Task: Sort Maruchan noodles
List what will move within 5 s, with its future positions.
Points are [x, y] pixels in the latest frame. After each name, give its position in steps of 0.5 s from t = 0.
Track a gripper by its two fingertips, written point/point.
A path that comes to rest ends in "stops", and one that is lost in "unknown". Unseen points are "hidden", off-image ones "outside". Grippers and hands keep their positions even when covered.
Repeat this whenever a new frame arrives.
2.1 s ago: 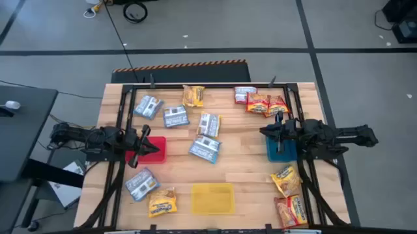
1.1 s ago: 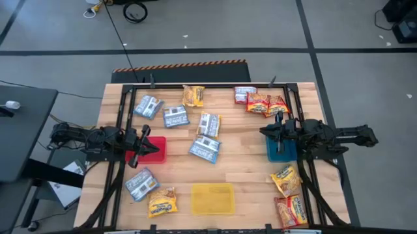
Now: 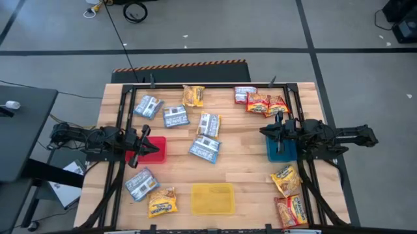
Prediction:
robot's right gripper: [259, 131]/[259, 129] [259, 131]/[259, 129] [260, 132]/[260, 130] [261, 134]/[261, 133] [261, 158]/[261, 158] [275, 184]/[275, 180] [277, 180]/[275, 170] [279, 185]/[278, 181] [277, 189]/[275, 183] [284, 186]/[281, 178] [276, 184]/[276, 184]

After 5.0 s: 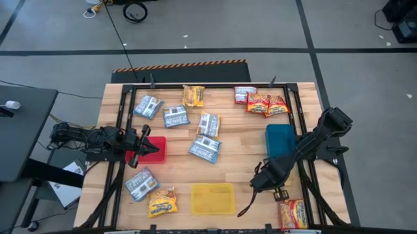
yellow noodle packet: [279, 180] [270, 183] [262, 185] [260, 175] [270, 146] [278, 124] [278, 127] [278, 130] [277, 135] stops
robot's left gripper: [160, 150]/[159, 151] [160, 150]/[160, 151] [160, 150]/[159, 151] [160, 150]/[159, 151] [160, 150]/[159, 151] [161, 141]/[161, 142] [161, 135]/[161, 136] [161, 132]/[161, 132] [159, 125]/[159, 126] stops
robot's right gripper: [276, 184]/[276, 184] [263, 184]/[263, 184] [264, 189]/[264, 189] [254, 183]/[254, 183] [255, 134]/[255, 134] [283, 124]/[283, 124] [281, 127]/[281, 127] [278, 136]/[280, 132] [283, 135]/[280, 126] [280, 134]/[277, 127] [279, 134]/[278, 131]

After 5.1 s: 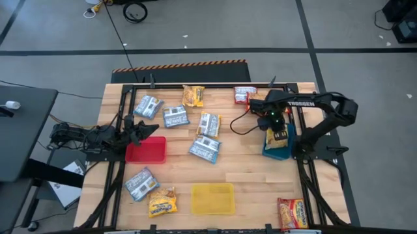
yellow noodle packet: [277, 136] [283, 131] [282, 126] [277, 124] [277, 124] [277, 124] [276, 124] hidden hidden [276, 127] [275, 128]
robot's left gripper: [159, 126]/[159, 126] [159, 124]/[159, 124] [154, 122]/[154, 123] [160, 123]/[160, 123] [164, 125]/[164, 125] [155, 127]/[155, 128] [155, 128]/[155, 128] [155, 129]/[155, 130] [155, 129]/[155, 129] [157, 126]/[157, 126] [157, 116]/[157, 116]
robot's right gripper: [279, 132]/[279, 131] [290, 128]/[291, 128] [289, 123]/[289, 123] [284, 120]/[284, 120] [280, 120]/[280, 120] [273, 131]/[276, 127] [271, 137]/[273, 136] [271, 126]/[272, 126] [267, 135]/[268, 135] [270, 155]/[271, 155] [261, 135]/[261, 135]

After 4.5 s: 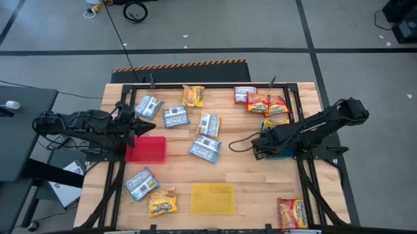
yellow noodle packet: [208, 125] [208, 125] [208, 125] [207, 125] [211, 118] [222, 119] [230, 132] [239, 136] [264, 135] [289, 135] [282, 141]
robot's left gripper: [157, 126]/[157, 126] [157, 116]/[157, 116] [162, 120]/[163, 121] [162, 124]/[163, 124] [165, 121]/[165, 122] [170, 116]/[170, 117] [169, 107]/[169, 108] [166, 92]/[167, 92] [173, 92]/[173, 92] [177, 98]/[178, 99] [181, 107]/[181, 107]
robot's right gripper: [270, 155]/[271, 155] [261, 135]/[261, 135] [222, 122]/[228, 120] [213, 128]/[220, 128] [211, 122]/[212, 122] [217, 119]/[217, 119] [228, 126]/[228, 126] [245, 123]/[245, 123] [261, 134]/[261, 134] [284, 129]/[284, 129] [282, 135]/[282, 135]

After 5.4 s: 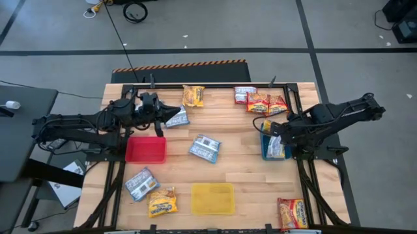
yellow noodle packet: [275, 129] [275, 129] [275, 129] [275, 129] [275, 129] [278, 128] [281, 127] [285, 125] [284, 123] [283, 121] [281, 119]
yellow noodle packet: [276, 146] [281, 148] [278, 142] [275, 139] [275, 139] [276, 137] [277, 135] [279, 132] [280, 130] [280, 128] [280, 125]
teal plastic container: [276, 141] [276, 141] [276, 140] [276, 140] [276, 140] [277, 139] [278, 138] [279, 136] [279, 134] [279, 133] [279, 131]
robot's left gripper: [181, 109]/[181, 109] [181, 109]/[181, 109] [182, 113]/[182, 114] [182, 123]/[182, 124] [178, 110]/[178, 111] [178, 113]/[178, 113] [177, 112]/[178, 113] [183, 119]/[184, 120] [197, 124]/[197, 125] [197, 118]/[197, 119] [197, 117]/[197, 117]
robot's right gripper: [281, 144]/[281, 144] [283, 143]/[284, 143] [283, 132]/[284, 133] [277, 127]/[282, 125] [275, 142]/[268, 133] [275, 144]/[268, 135] [278, 138]/[278, 137] [282, 132]/[282, 132] [282, 132]/[282, 132] [283, 126]/[283, 126] [278, 125]/[278, 125]

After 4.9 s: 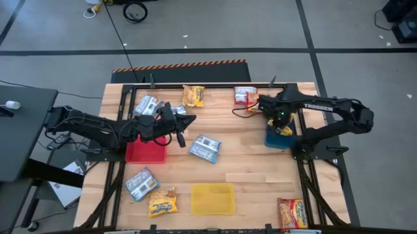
yellow noodle packet: [282, 120] [277, 119] [265, 116] [265, 116] [265, 114] [266, 111] [270, 119] stops
yellow noodle packet: [281, 126] [277, 122] [268, 121] [267, 122] [267, 117] [268, 115] [270, 122] stops
teal plastic container: [280, 131] [276, 130] [268, 128] [268, 127] [268, 125] [269, 123] [270, 131] stops
robot's left gripper: [197, 117]/[197, 117] [197, 116]/[197, 117] [197, 118]/[197, 119] [197, 117]/[197, 118] [195, 117]/[195, 118] [193, 117]/[193, 118] [192, 126]/[192, 127] [181, 184]/[181, 185] [159, 214]/[160, 214] [161, 212]/[159, 223] [168, 202]/[165, 213]
robot's right gripper: [279, 126]/[279, 126] [276, 124]/[275, 123] [265, 117]/[265, 116] [274, 122]/[275, 116] [268, 134]/[271, 133] [269, 126]/[269, 126] [273, 145]/[274, 145] [259, 127]/[259, 126] [236, 159]/[236, 158] [230, 184]/[230, 184] [236, 176]/[236, 176]

